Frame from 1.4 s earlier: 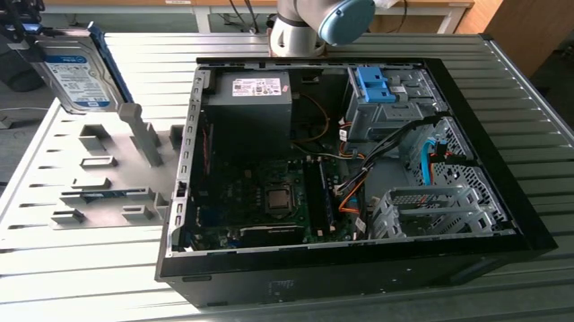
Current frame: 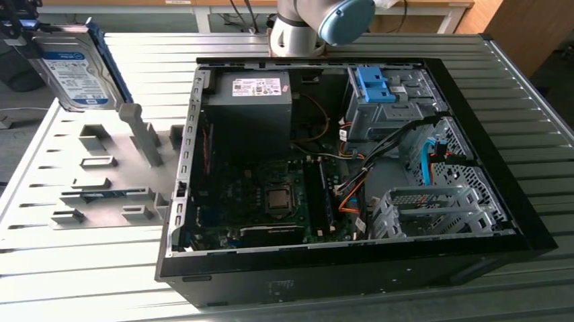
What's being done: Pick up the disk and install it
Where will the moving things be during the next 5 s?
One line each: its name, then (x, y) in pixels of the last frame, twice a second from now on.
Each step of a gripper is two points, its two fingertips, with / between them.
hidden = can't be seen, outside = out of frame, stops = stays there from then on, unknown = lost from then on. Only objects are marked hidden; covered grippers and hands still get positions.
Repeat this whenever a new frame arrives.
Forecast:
gripper: (50, 47)/(42, 58) (50, 47)/(42, 58) (49, 47)/(42, 58) (48, 45)/(41, 56) (47, 43)/(39, 54) (46, 42)/(38, 53) (45, 41)/(37, 52) (45, 40)/(37, 51) stops

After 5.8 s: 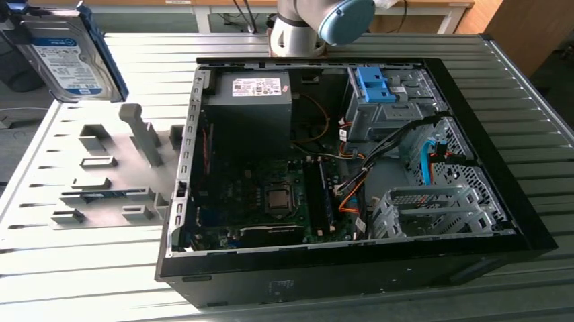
hard drive in blue caddy: (71, 57) (69, 55) (68, 54) (67, 53) (67, 52) (66, 51) (66, 50) (66, 49) stops
gripper: (41, 34)/(32, 45) (39, 30)/(30, 41) (38, 29)/(29, 40) (37, 28)/(28, 38) (36, 27)/(28, 38) (36, 26)/(27, 37) (35, 25)/(27, 36) (35, 24)/(26, 35) (34, 23)/(25, 34) stops

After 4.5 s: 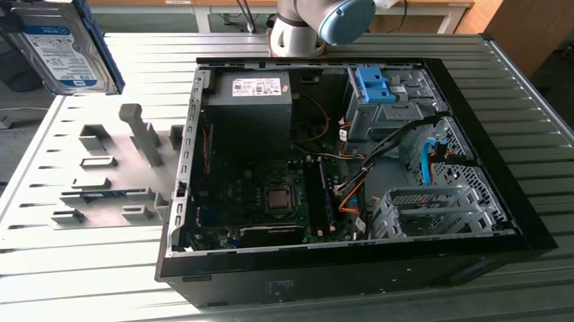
hard drive in blue caddy: (65, 47) (64, 46) (63, 45) (62, 44) (62, 43) (61, 42) (60, 41) (60, 40) (59, 39) stops
gripper: (33, 22)/(24, 33) (32, 20)/(23, 31) (31, 19)/(22, 30) (30, 18)/(21, 28) (30, 16)/(20, 27) (29, 15)/(20, 26) (28, 14)/(19, 25) (27, 13)/(18, 24) (27, 12)/(17, 23) (26, 11)/(17, 22) (24, 8)/(14, 18)

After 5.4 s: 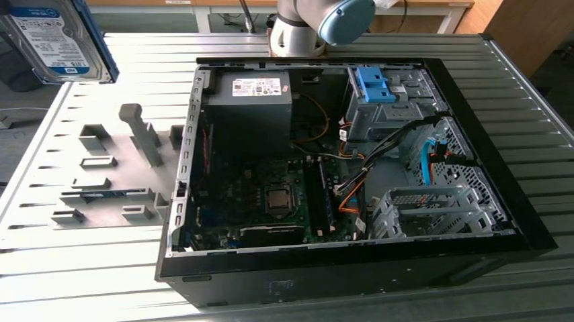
hard drive in blue caddy: (56, 33) (54, 30) (53, 27) (51, 24) (49, 21) (47, 17) (44, 13) (42, 9) stops
gripper: (22, 5)/(12, 15) (20, 1)/(10, 12) outside/(7, 8) outside/(5, 5) outside/(2, 1) outside outside outside stops

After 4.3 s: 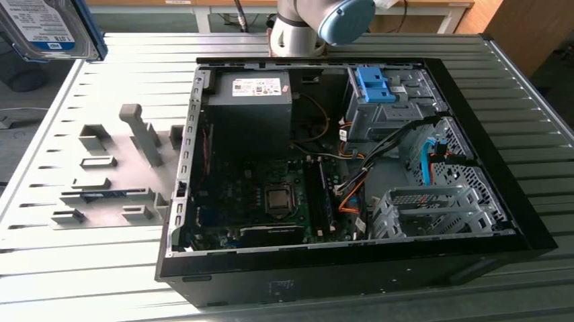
hard drive in blue caddy: (41, 6) (43, 6) (45, 6) (47, 6) (48, 6) (50, 6) (52, 6) (53, 6) stops

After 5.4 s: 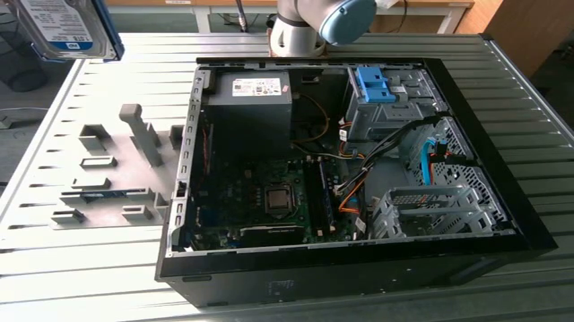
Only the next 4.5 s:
hard drive in blue caddy: (59, 6) (61, 6) (62, 6) (63, 6) (65, 6) (66, 6) (67, 6) stops

